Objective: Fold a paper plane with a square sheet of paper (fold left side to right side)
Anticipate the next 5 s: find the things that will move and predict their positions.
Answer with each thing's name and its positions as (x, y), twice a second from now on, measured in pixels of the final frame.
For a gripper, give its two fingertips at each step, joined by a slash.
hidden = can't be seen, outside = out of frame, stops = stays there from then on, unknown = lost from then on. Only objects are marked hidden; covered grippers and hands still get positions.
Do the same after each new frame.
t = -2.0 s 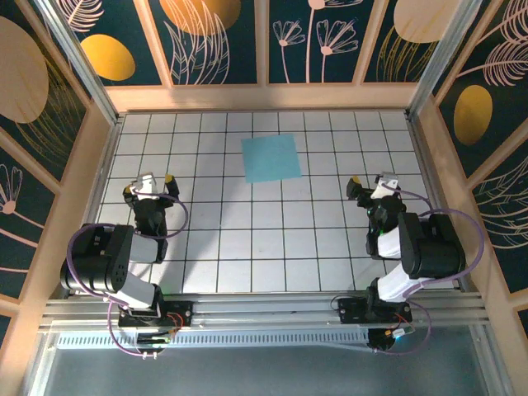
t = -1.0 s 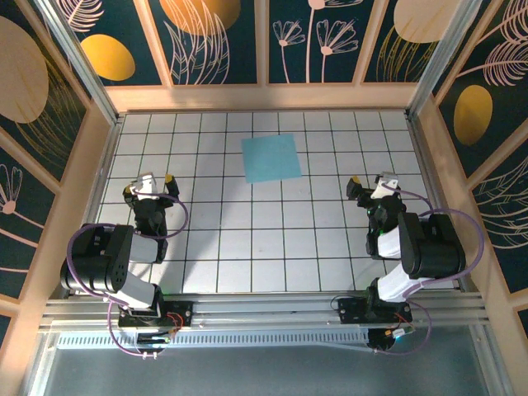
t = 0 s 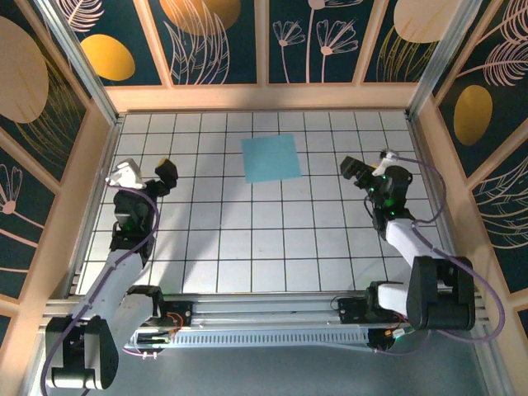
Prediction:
light blue paper sheet: (271, 158) (271, 161) (272, 164) (273, 169) (273, 202) (272, 214) (272, 214) (271, 214) (270, 214) (267, 214) (278, 201)
robot's left gripper: (139, 170)/(164, 159) (189, 198)/(205, 187) (199, 208)/(213, 194) (200, 206)/(214, 192) (200, 207)/(214, 193) (213, 213)/(224, 203) (250, 215)/(257, 211) (251, 222)/(256, 219) (252, 221)/(257, 218) (250, 219)/(257, 215) (222, 203)/(234, 194)
robot's right gripper: (347, 158)/(369, 167) (275, 157)/(295, 164) (259, 146)/(279, 152) (263, 159)/(283, 165) (263, 189)/(283, 197) (262, 200)/(283, 209) (270, 183)/(296, 186) (272, 194)/(297, 193) (266, 202)/(288, 200) (270, 208)/(280, 207) (276, 196)/(281, 196)

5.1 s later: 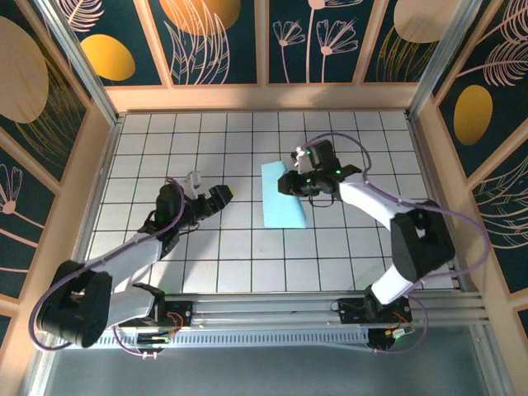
light blue paper sheet: (281, 197) (280, 183) (268, 188) (267, 195) (270, 205) (268, 218) (267, 223) (274, 222) (279, 221) stops
robot's left gripper: (220, 199)/(233, 191) (233, 184)/(240, 188) (247, 179)/(249, 187) (249, 185)/(249, 185) (251, 206)/(251, 206) (250, 215)/(250, 215) (249, 219)/(250, 219) (255, 214)/(265, 211) (271, 213)/(282, 208) (274, 213)/(277, 212) (273, 213)/(273, 213)
robot's right gripper: (278, 189)/(282, 189) (273, 176)/(275, 175) (264, 182)/(264, 180) (265, 184)/(267, 181) (285, 180)/(296, 180) (292, 210)/(293, 210) (289, 217)/(289, 217) stops

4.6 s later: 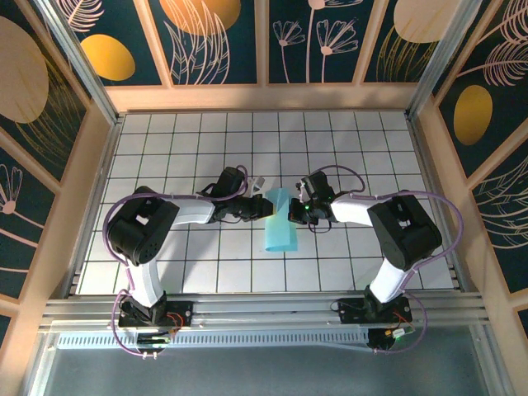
robot's left gripper: (274, 213)/(275, 212) (273, 214)/(273, 214) (272, 214)/(272, 214) (272, 214)/(272, 214) (266, 208)/(274, 206) (260, 216)/(272, 213) (264, 218)/(272, 216) stops
robot's right gripper: (287, 217)/(287, 217) (287, 217)/(288, 217) (293, 205)/(302, 209) (278, 217)/(284, 221) (283, 221)/(283, 221) (287, 223)/(288, 223) (288, 223)/(290, 224) (298, 208)/(308, 212) (304, 206)/(315, 210) stops

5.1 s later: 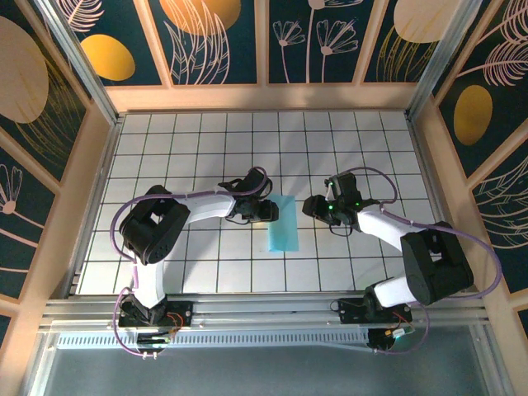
robot's left gripper: (264, 218)/(274, 218) (264, 218)/(274, 218) (264, 219)/(274, 218) (264, 219)/(274, 218) (264, 219)/(275, 218) (264, 219)/(274, 218) (264, 219)/(274, 218) (264, 218)/(277, 217) (259, 210)/(272, 209) (275, 219)/(279, 219) (270, 225)/(271, 225)
robot's right gripper: (305, 209)/(316, 213) (305, 209)/(316, 213) (304, 209)/(315, 214) (302, 209)/(312, 214) (300, 211)/(311, 216) (296, 215)/(305, 218) (286, 224)/(286, 224) stops

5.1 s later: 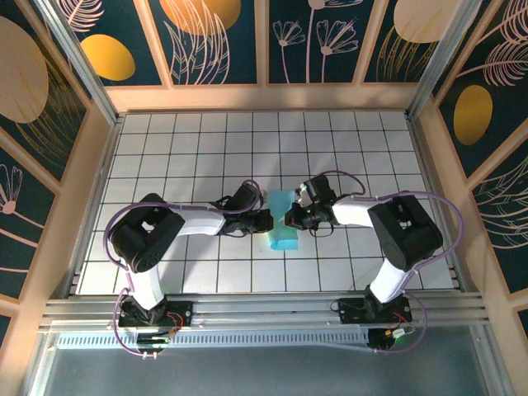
robot's left gripper: (270, 225)/(271, 225) (262, 222)/(262, 222) (274, 225)/(274, 225) (273, 225)/(273, 225) (274, 225)/(274, 225) (274, 225)/(274, 225) (271, 233)/(271, 233) (267, 247)/(267, 247) (270, 231)/(270, 231) (276, 240)/(276, 240) (276, 246)/(276, 246)
robot's right gripper: (286, 224)/(286, 224) (286, 224)/(286, 224) (285, 224)/(286, 224) (285, 224)/(285, 224) (283, 219)/(283, 219) (274, 214)/(274, 214) stops

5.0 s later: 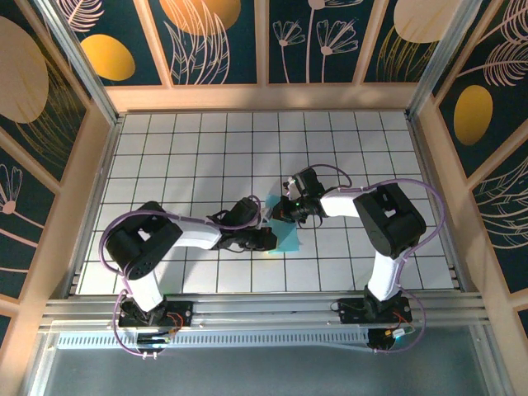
robot's left gripper: (276, 246)/(276, 246) (272, 254)/(272, 254) (277, 233)/(277, 233) (276, 236)/(276, 236) (276, 236)/(276, 236) (276, 235)/(276, 235) (278, 224)/(278, 224) (275, 222)/(275, 222) (274, 220)/(274, 220) (267, 212)/(267, 212) (260, 207)/(260, 207)
robot's right gripper: (274, 218)/(274, 218) (274, 218)/(274, 218) (274, 218)/(274, 218) (274, 215)/(274, 215) (283, 216)/(283, 216) (284, 237)/(284, 237) stops

